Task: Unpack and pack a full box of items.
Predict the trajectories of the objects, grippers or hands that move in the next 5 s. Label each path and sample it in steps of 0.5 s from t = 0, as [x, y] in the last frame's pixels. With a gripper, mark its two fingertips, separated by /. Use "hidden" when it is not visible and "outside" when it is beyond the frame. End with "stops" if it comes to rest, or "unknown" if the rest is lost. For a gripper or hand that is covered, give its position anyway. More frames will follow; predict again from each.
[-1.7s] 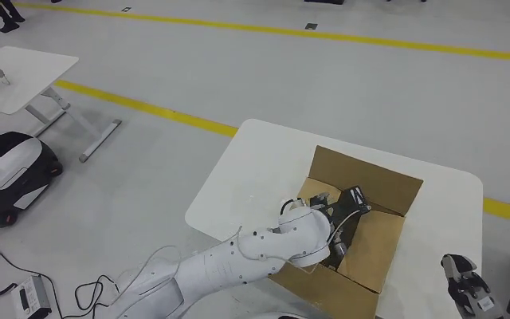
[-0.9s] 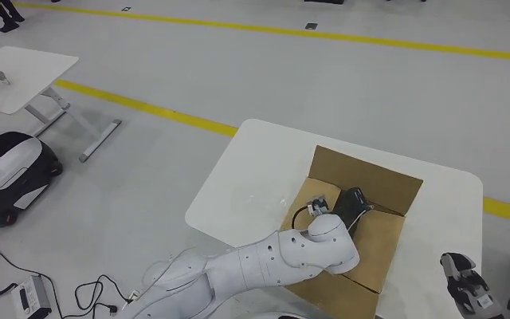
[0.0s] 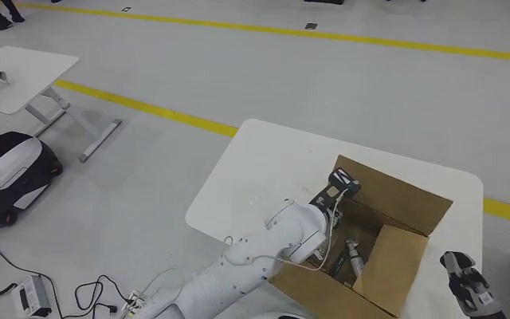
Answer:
cardboard box: [359, 245] [362, 248] [362, 248] [361, 248] [358, 246] [349, 241] [347, 240] [344, 239] [336, 237] stops
clear plastic water bottle: [325, 237] [326, 238] [326, 238] [326, 238] [324, 237] [315, 234] [313, 234] [310, 232] [305, 229] stops
white spray bottle: [357, 262] [359, 265] [359, 265] [359, 265] [358, 264] [351, 260] [350, 259] [348, 258] [343, 257] stops
green-handled wrench: [343, 258] [345, 262] [345, 262] [345, 262] [344, 260] [338, 256] [337, 255] [335, 254] [329, 253] stops
robot's left gripper: [334, 208]/[335, 209] [314, 195]/[328, 207] [277, 174]/[316, 203] [261, 176]/[298, 201] [260, 180]/[296, 205] [264, 170]/[305, 198] [321, 184]/[355, 229] [342, 197]/[372, 246] [342, 199]/[372, 247] [348, 218]/[383, 248] [343, 225]/[377, 249]
robot's right gripper: [444, 251]/[446, 251] [435, 249]/[436, 249] [451, 257]/[451, 257] [434, 257]/[434, 257] [425, 254]/[426, 254] [413, 244]/[414, 244] [443, 253]/[443, 253] [413, 258]/[414, 258] [389, 251]/[389, 251] [456, 265]/[456, 265] [447, 270]/[447, 270]

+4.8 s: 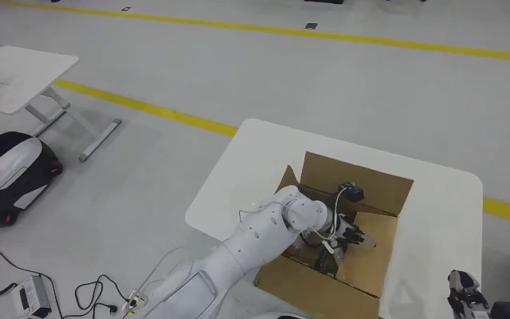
cardboard box: [332, 235] [332, 235] [332, 234] [333, 235] [334, 235] [335, 235] [334, 235] [334, 234] [334, 234] [341, 237] [346, 238]
robot's left gripper: [344, 223]/[379, 248] [341, 223]/[374, 249] [344, 228]/[376, 239] [346, 231]/[379, 241] [350, 230]/[382, 245] [348, 243]/[382, 262] [353, 248]/[385, 264] [364, 242]/[394, 262] [390, 243]/[421, 275] [411, 247]/[448, 290] [411, 242]/[447, 287]
robot's right gripper: [452, 270]/[453, 270] [449, 270]/[450, 270] [441, 268]/[442, 268] [407, 259]/[407, 259] [397, 255]/[398, 255] [393, 253]/[394, 253] [388, 252]/[389, 252] [390, 250]/[390, 250] [452, 257]/[452, 257] outside outside

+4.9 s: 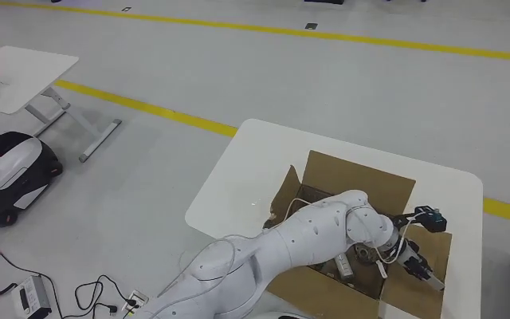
cardboard box: [347, 238] [345, 238] [347, 238] [349, 238] [351, 237] [353, 237] [355, 237] [356, 236] [358, 236] stops
white spray bottle: [341, 258] [341, 258] [342, 257] [344, 256] [345, 256] [346, 255] [348, 255] [349, 254] stops
green-handled wrench: [326, 253] [326, 253] [327, 252] [328, 251] [330, 250] [331, 249] [332, 248] [333, 247] stops
robot's left gripper: [411, 251]/[447, 294] [399, 205]/[436, 247] [343, 195]/[382, 237] [333, 200]/[372, 239] [333, 200]/[372, 239] [333, 200]/[372, 239] [316, 212]/[353, 247] [311, 216]/[348, 248] [311, 216]/[348, 248] [311, 216]/[348, 248] [304, 216]/[341, 245]
robot's right gripper: outside [508, 266]/outside [490, 258]/[494, 258] [479, 256]/[480, 256] stops

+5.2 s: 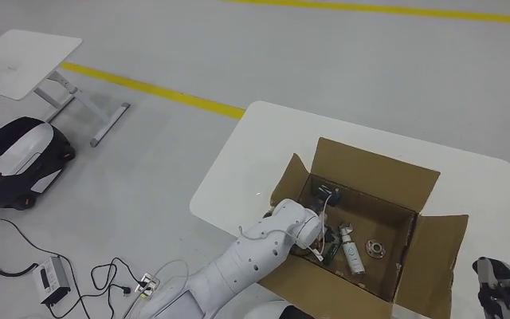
cardboard box: [361, 235] [361, 235] [361, 235] [361, 235] [360, 234] [364, 231] [374, 227] [385, 222] stops
clear plastic water bottle: [316, 229] [316, 228] [326, 224] [337, 220] [340, 211] [343, 206] [345, 201] [339, 193] [309, 181] [277, 184] [257, 188]
white spray bottle: [352, 253] [352, 253] [352, 253] [352, 253] [351, 252] [354, 249] [363, 244] [374, 239] [370, 240] stops
green-handled wrench: [336, 245] [336, 245] [336, 245] [336, 245] [335, 244] [339, 241] [347, 236] [357, 231] stops
robot's left gripper: [304, 216]/[341, 243] [306, 218]/[332, 237] [316, 220]/[332, 233] [324, 220]/[342, 236] [326, 207]/[344, 224] [327, 204]/[346, 221] [330, 198]/[350, 216] [328, 189]/[348, 206] [287, 172]/[308, 187] [245, 184]/[264, 195] [244, 186]/[263, 197]
robot's right gripper: [479, 256]/[480, 256] [479, 256]/[480, 256] [459, 260]/[493, 253] [443, 274]/[485, 260] [428, 256]/[458, 253] [440, 251]/[441, 251] [468, 236]/[468, 236] [477, 231]/[488, 235] [508, 247]/outside outside outside

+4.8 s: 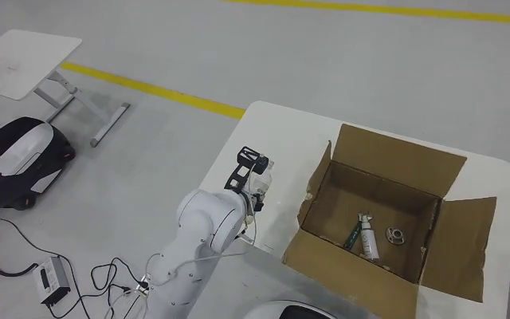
clear plastic water bottle: [258, 185] [256, 192] [253, 200] [251, 203] [252, 203] [250, 204] stops
robot's left gripper: [244, 186]/[263, 197] [243, 192]/[260, 203] [243, 201]/[258, 211] [243, 204]/[258, 213] [239, 198]/[266, 215] [232, 186]/[268, 209] [214, 167]/[258, 187] stops
robot's right gripper: outside outside outside outside outside outside [439, 237]/[440, 237] [413, 227]/[413, 227] [388, 213]/[388, 212] [376, 209]/[376, 209] [371, 219]/[372, 219]

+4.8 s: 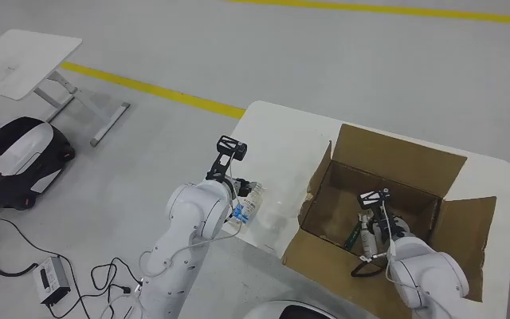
white spray bottle: [369, 240] [369, 240] [369, 240] [369, 240] [369, 238] [371, 227] [388, 209] [422, 195] [442, 187] hidden hidden
robot's right gripper: [373, 211]/[374, 211] [364, 226]/[376, 224] [361, 234]/[386, 229] [355, 237]/[385, 231] [359, 236]/[375, 233] [359, 222]/[370, 220] [368, 205]/[381, 202] [374, 198]/[388, 196] [484, 178]/[505, 179] outside [467, 280]/[484, 283]

